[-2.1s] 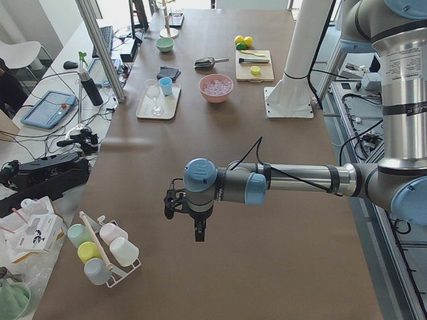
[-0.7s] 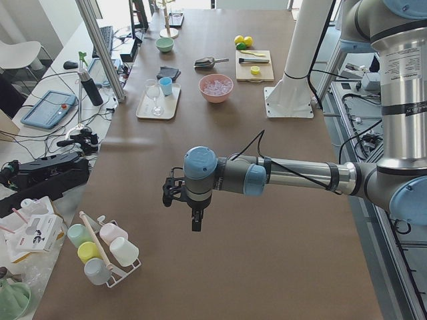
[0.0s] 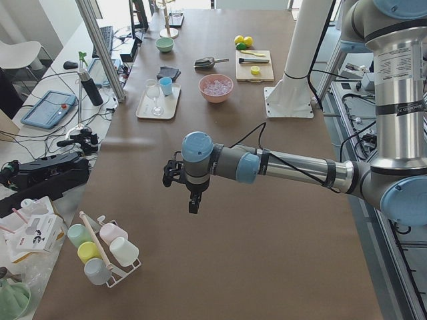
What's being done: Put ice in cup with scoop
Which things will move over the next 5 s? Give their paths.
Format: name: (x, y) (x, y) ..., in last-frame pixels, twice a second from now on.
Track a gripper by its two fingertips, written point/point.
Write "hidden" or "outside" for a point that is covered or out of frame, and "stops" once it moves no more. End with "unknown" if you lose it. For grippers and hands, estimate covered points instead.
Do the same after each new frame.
left gripper: (193, 213)/(193, 210) (189, 187)/(188, 184) (188, 170)/(187, 167) (190, 157)/(187, 153) (195, 144)/(193, 140) (202, 130)/(199, 126) (208, 117)/(205, 113) (212, 111)/(209, 107) (214, 108)/(211, 105) (215, 106)/(212, 103) (217, 105)/(213, 102)
right gripper: outside (213, 15)/(213, 13) (214, 24)/(214, 22) (216, 38)/(216, 35) (218, 47)/(218, 44) (221, 56)/(221, 52) (224, 65)/(223, 60) (225, 66)/(224, 60) (225, 65)/(225, 60) stops

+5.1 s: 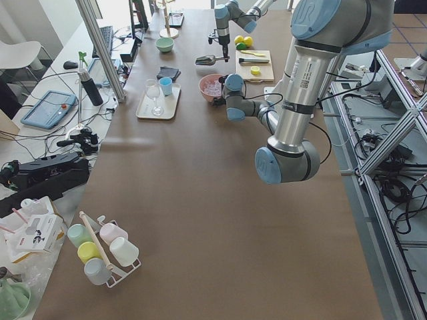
metal scoop: (209, 60) (203, 49) (203, 42) (207, 42) (214, 44) (220, 47) (221, 50) (223, 54) (224, 58) (223, 62) (221, 66)
left gripper: (217, 105)/(213, 102) (217, 105)/(213, 102) (216, 106)/(212, 103) (213, 107)/(210, 104) (210, 108)/(207, 104) (207, 108)/(204, 105) (206, 107)/(204, 103) (207, 106)/(204, 103) (207, 106)/(204, 103) (207, 108)/(205, 104) (207, 110)/(205, 106)
right gripper: (227, 62)/(226, 59) (222, 51)/(222, 49) (221, 40)/(221, 38) (224, 34)/(223, 32) (229, 31)/(227, 30) (233, 29)/(232, 27) (233, 31)/(232, 29) (235, 34)/(233, 33) (236, 38)/(234, 36) (234, 43)/(232, 41) (233, 47)/(231, 46)

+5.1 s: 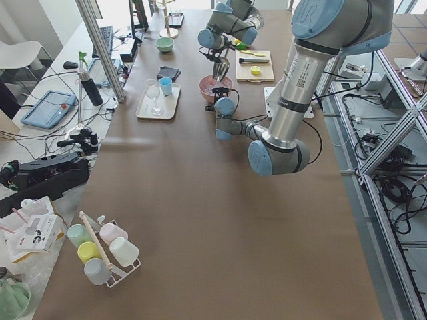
metal scoop: (221, 67) (220, 71) (219, 75) (218, 76) (218, 75) (218, 74) (218, 74) (218, 74) stops
clear ice cubes: (216, 87) (216, 87) (216, 87) (216, 85) (216, 82) (216, 80) (217, 79) (218, 78) stops
right gripper: (232, 49)/(230, 47) (232, 52)/(230, 51) (232, 56)/(230, 55) (232, 58)/(230, 57) (232, 57)/(230, 57) (231, 58)/(229, 57) (230, 59)/(228, 59) stops

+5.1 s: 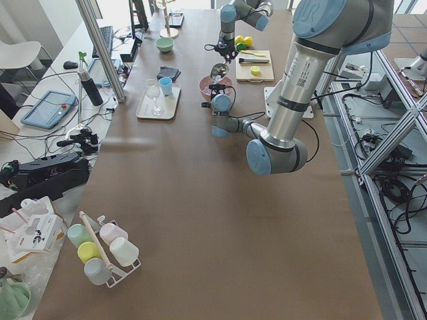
metal scoop: (220, 71) (214, 65) (207, 61) (200, 59) (193, 58) (189, 63) (185, 68) (184, 69) stops
clear ice cubes: (218, 75) (211, 68) (204, 64) (196, 62) (189, 60) (185, 65) (180, 71) (178, 72) (176, 73) (174, 74) (173, 75)
left gripper: (204, 107)/(202, 103) (202, 107)/(200, 103) (200, 110)/(197, 107) (196, 116)/(193, 112) (192, 122)/(189, 118) (186, 148)/(183, 145) (180, 174)/(177, 171) (181, 194)/(178, 191) (183, 213)/(179, 211) (185, 229)/(182, 226) (187, 244)/(186, 241)
right gripper: (230, 63)/(228, 61) (227, 59)/(225, 57) (223, 58)/(222, 56) (219, 58)/(218, 56) (215, 58)/(214, 55) (210, 61)/(209, 59) (205, 64)/(204, 62) (204, 64)/(202, 61) stops

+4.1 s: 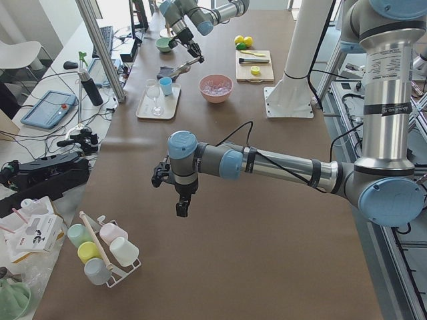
metal scoop: (182, 69) (182, 69) (182, 69) (181, 70) (181, 70) (183, 68) (193, 60) (202, 54) (205, 56) (208, 58) (210, 60)
left gripper: (183, 217)/(179, 214) (185, 232)/(183, 229) (187, 246)/(186, 244) (189, 251)/(188, 248) (190, 254)/(190, 252) (191, 257)/(191, 254) stops
right gripper: (202, 63)/(201, 60) (202, 62)/(201, 60) (202, 62)/(200, 59) (202, 62)/(200, 59) (202, 62)/(200, 59) (204, 61)/(203, 58) (213, 57)/(213, 54) (222, 54)/(221, 51) (225, 57)/(224, 54) (227, 60)/(227, 57) (229, 62)/(229, 60)

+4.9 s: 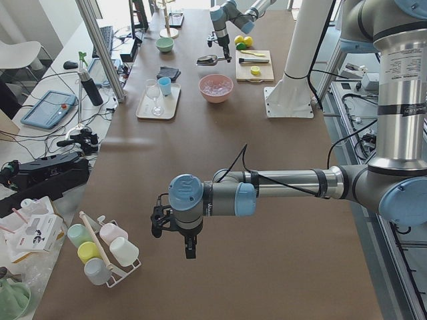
left gripper: (191, 259)/(191, 256) (192, 255)/(192, 253) (193, 252)/(193, 250) (193, 249)/(193, 247) (193, 248)/(193, 245) (194, 249)/(194, 246) (195, 251)/(195, 249) (196, 253)/(196, 251) (197, 254)/(197, 251) (198, 254)/(198, 251) (202, 252)/(202, 250)
right gripper: (230, 62)/(229, 59) (229, 63)/(229, 60) (229, 65)/(228, 62) (229, 66)/(228, 63) (229, 67)/(228, 62) (226, 55)/(225, 50) (222, 40)/(221, 36) (218, 26)/(218, 23) (220, 16)/(220, 13) (221, 9)/(221, 7) (220, 9)/(220, 7)

